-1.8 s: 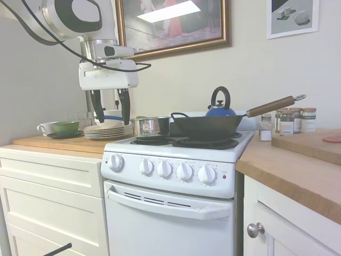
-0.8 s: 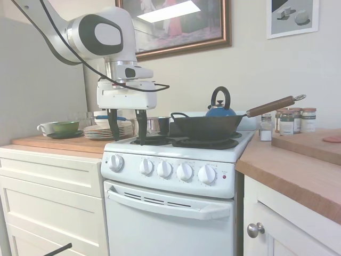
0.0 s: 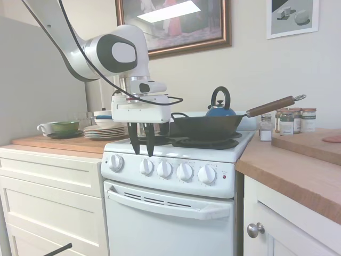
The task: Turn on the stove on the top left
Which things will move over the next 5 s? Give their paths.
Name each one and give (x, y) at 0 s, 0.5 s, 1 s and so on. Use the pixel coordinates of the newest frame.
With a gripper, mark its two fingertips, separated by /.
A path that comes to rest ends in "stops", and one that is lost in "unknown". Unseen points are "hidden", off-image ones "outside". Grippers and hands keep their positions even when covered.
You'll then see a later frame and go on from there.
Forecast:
gripper: (149, 153)/(140, 152) (151, 155)/(147, 154) (155, 158)/(155, 158) (164, 160)/(164, 160) (164, 159)/(164, 159) (162, 160)/(162, 160) (159, 162)/(159, 162) (157, 163)/(157, 163) (155, 162)/(155, 162) (153, 170)/(153, 170) (156, 172)/(156, 172)

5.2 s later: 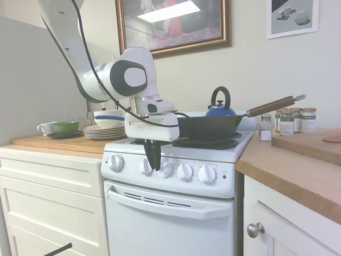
gripper: (156, 168)/(156, 168) (155, 162)/(155, 162) (154, 162)/(154, 162) (156, 164)/(156, 164) (156, 169)/(156, 169) (157, 173)/(157, 173) (156, 171)/(156, 171) (154, 156)/(154, 156) (151, 151)/(151, 151) (152, 152)/(145, 151) (155, 153)/(139, 151)

